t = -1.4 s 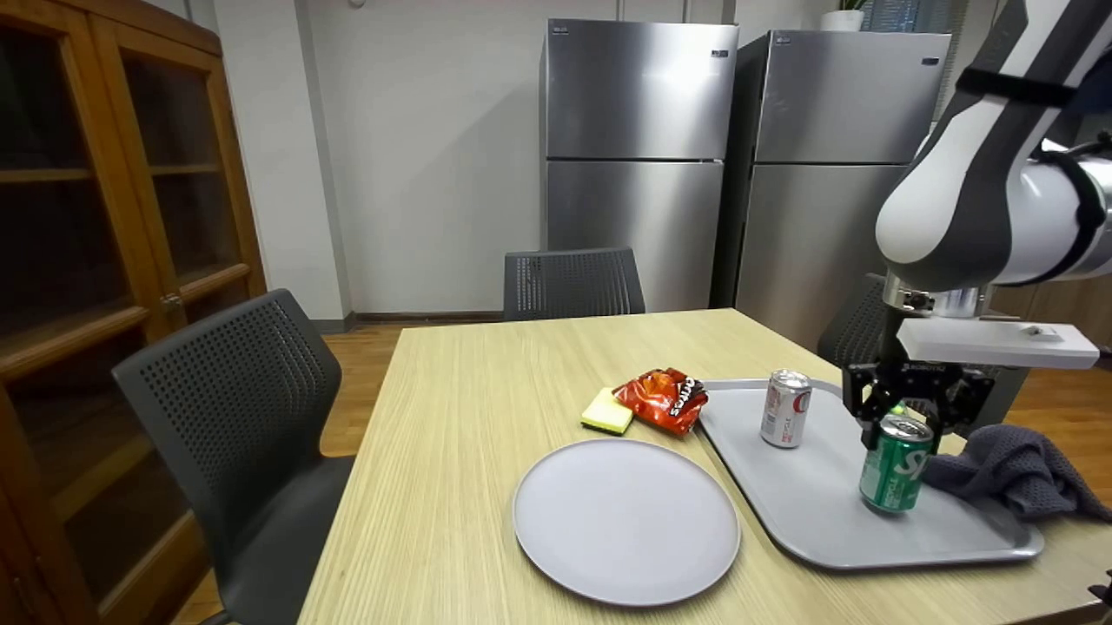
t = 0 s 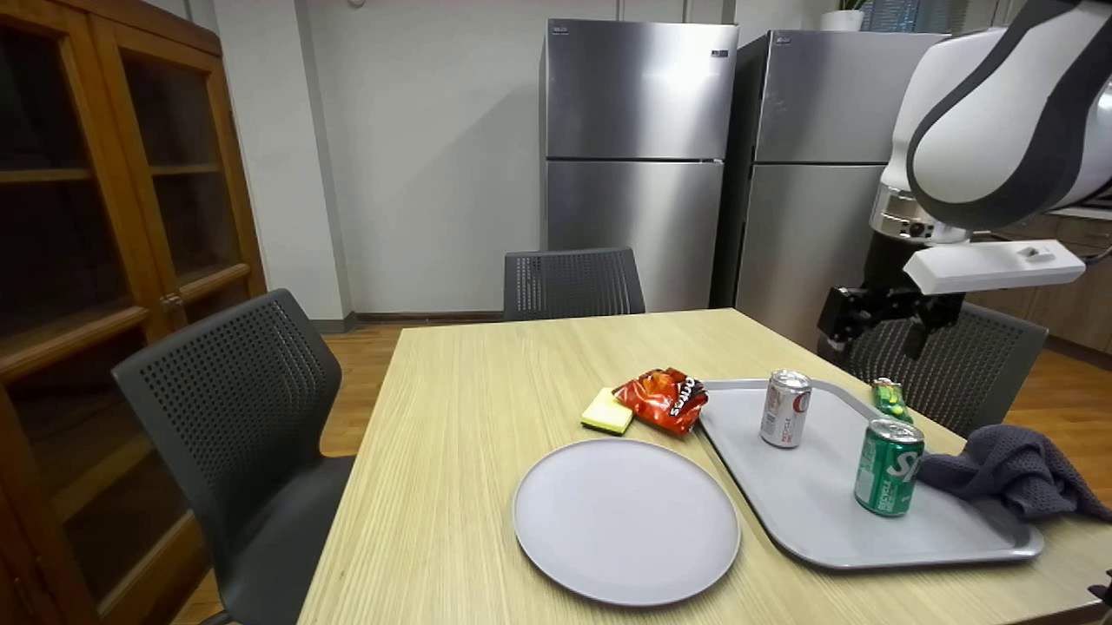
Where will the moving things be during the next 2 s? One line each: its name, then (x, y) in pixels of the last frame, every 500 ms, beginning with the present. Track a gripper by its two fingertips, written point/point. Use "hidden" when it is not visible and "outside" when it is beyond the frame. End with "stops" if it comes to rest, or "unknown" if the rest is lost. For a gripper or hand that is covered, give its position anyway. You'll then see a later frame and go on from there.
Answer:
gripper: (905, 354)/(841, 364) (886, 329)/(823, 338) stops

